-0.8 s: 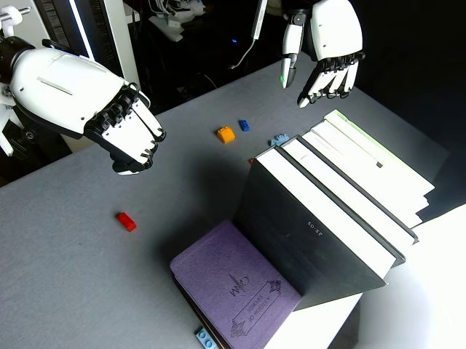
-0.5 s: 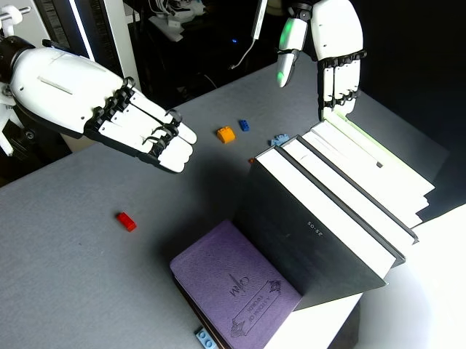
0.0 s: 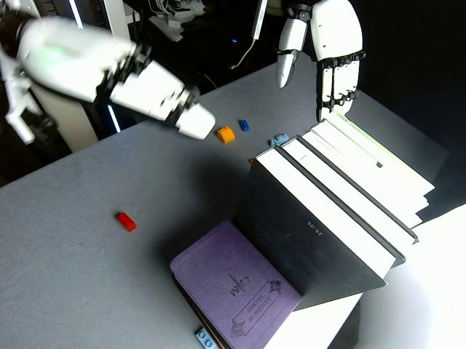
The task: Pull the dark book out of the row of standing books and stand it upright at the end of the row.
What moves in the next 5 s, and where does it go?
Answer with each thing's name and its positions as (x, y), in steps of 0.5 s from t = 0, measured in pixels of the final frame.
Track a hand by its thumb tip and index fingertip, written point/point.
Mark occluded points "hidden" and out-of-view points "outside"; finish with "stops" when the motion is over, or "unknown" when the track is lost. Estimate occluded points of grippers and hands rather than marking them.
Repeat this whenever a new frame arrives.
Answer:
black hardcover book: (323, 218) (323, 218) (323, 218) (323, 218) (320, 214) (303, 192) (285, 171) (269, 171) (260, 183) (258, 196) (257, 201)
left white robot hand: (173, 120)/(213, 122) (246, 104)/(287, 71) (292, 110)/(357, 63) (301, 130)/(366, 96) (296, 145)/(354, 127) (270, 126)/(317, 108) (243, 108)/(280, 89) (213, 116)/(243, 113) (194, 132)/(219, 140) (183, 143)/(206, 155) (166, 149)/(191, 162)

